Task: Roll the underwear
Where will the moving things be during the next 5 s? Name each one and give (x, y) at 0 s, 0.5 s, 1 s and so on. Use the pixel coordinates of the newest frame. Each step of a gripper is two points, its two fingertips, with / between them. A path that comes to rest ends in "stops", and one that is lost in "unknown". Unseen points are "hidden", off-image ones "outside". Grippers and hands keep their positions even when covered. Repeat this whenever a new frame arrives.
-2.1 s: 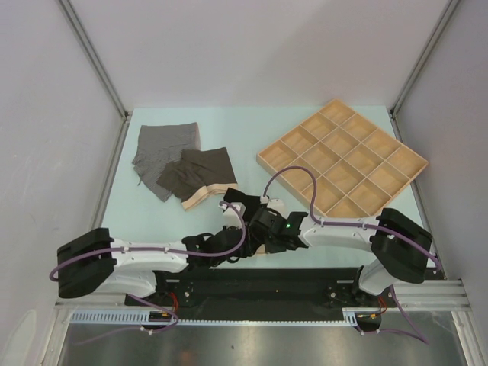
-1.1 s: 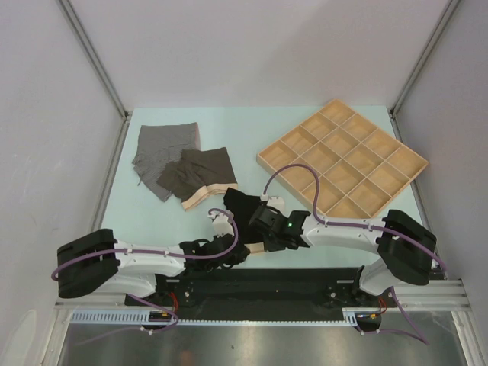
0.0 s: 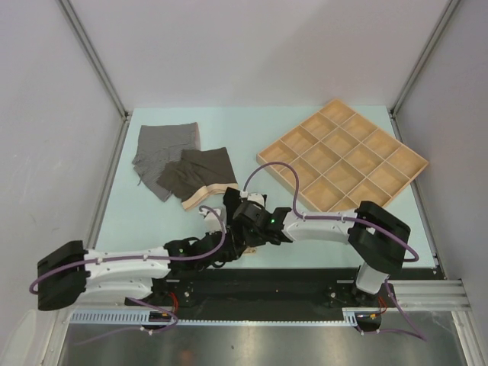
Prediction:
robot's left gripper: (239, 246)/(244, 246) (223, 246)/(229, 245) (229, 246)/(229, 246) (229, 246)/(229, 246) (229, 246)/(229, 246) (225, 246)/(225, 246) stops
robot's right gripper: (248, 242)/(248, 242) (247, 242)/(247, 242) (247, 242)/(247, 242) (236, 243)/(236, 243) (232, 249)/(232, 249) (226, 251)/(238, 247) (221, 249)/(235, 246) (229, 230)/(243, 228) (253, 242)/(260, 242) (249, 246)/(255, 246) (245, 246)/(251, 246)

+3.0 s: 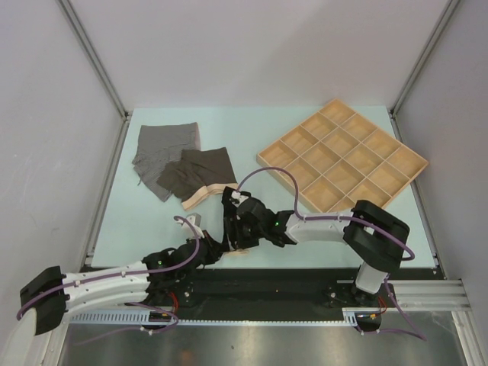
robot's left gripper: (225, 245)/(225, 245) (224, 246)/(224, 246) (224, 246)/(224, 246) (224, 246)/(224, 246) (224, 247)/(224, 247) (224, 247)/(224, 247) (220, 246)/(224, 245) (216, 242)/(222, 240) (214, 240)/(217, 238) (219, 240)/(224, 238) (222, 240)/(227, 238)
robot's right gripper: (221, 249)/(235, 246) (229, 230)/(243, 228) (253, 242)/(260, 242) (249, 246)/(255, 246) (245, 246)/(251, 246) (241, 246)/(247, 246) stops

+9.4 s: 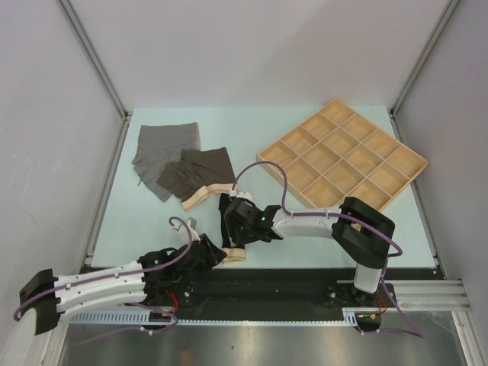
robot's left gripper: (219, 256)/(225, 254) (225, 254)/(225, 254) (226, 254)/(226, 254) (228, 253)/(228, 253) stops
robot's right gripper: (231, 242)/(244, 239) (230, 242)/(244, 239) (243, 225)/(260, 223) (233, 204)/(248, 203) (239, 208)/(247, 208) (244, 209)/(249, 208) (246, 203)/(246, 203) (246, 203)/(246, 203) (243, 199)/(243, 199) (260, 208)/(260, 208) (252, 202)/(256, 202)

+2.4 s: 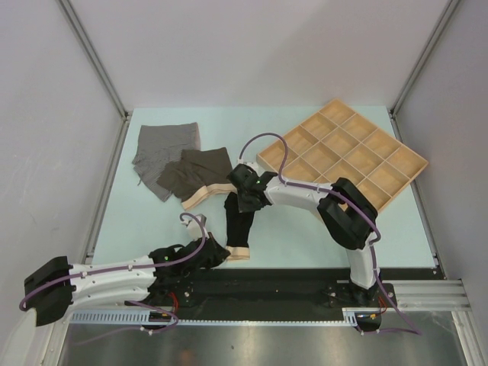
robot's right gripper: (244, 209)/(249, 209) (245, 204)/(247, 204) (246, 203)/(246, 203) (243, 199)/(243, 199) (258, 207)/(258, 207) (256, 204)/(257, 204) (238, 199)/(248, 198) (239, 205)/(249, 204) (246, 206)/(248, 206) (246, 201)/(247, 201) (243, 202)/(247, 202)

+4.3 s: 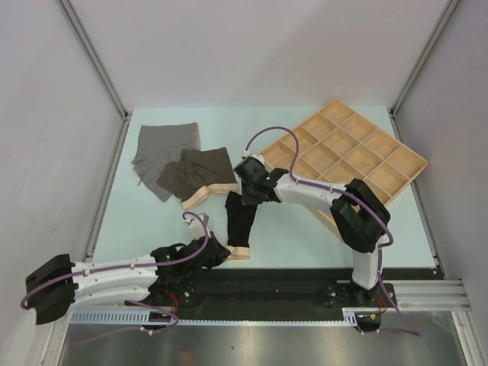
robot's right gripper: (245, 201)/(248, 201) (243, 202)/(248, 202) (244, 205)/(246, 205) (246, 205)/(246, 205) (239, 199)/(239, 199) (228, 197)/(228, 197) (214, 203)/(222, 201) (233, 175)/(241, 175) (236, 205)/(240, 205) (226, 207)/(229, 207) (220, 207)/(233, 204)

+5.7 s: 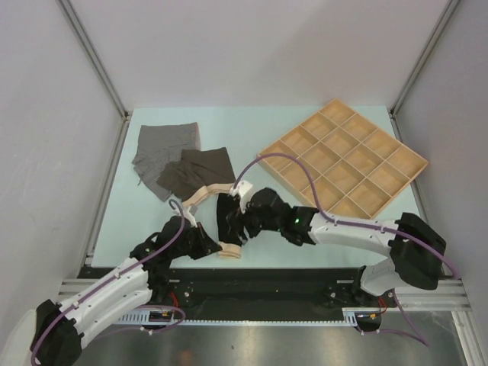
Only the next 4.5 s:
robot's left gripper: (220, 248)/(220, 248) (219, 243)/(219, 243) (217, 243)/(217, 243) (217, 244)/(217, 244) (216, 242)/(216, 242) (201, 240)/(211, 234) (199, 230)/(206, 226) (207, 230)/(214, 229) (211, 238)/(219, 237) (211, 236)/(220, 235)
robot's right gripper: (230, 232)/(243, 218) (216, 262)/(225, 243) (219, 258)/(229, 241) (224, 248)/(227, 242) (224, 242)/(224, 242) (222, 245)/(222, 245) (224, 243)/(224, 243) (225, 237)/(225, 237) stops

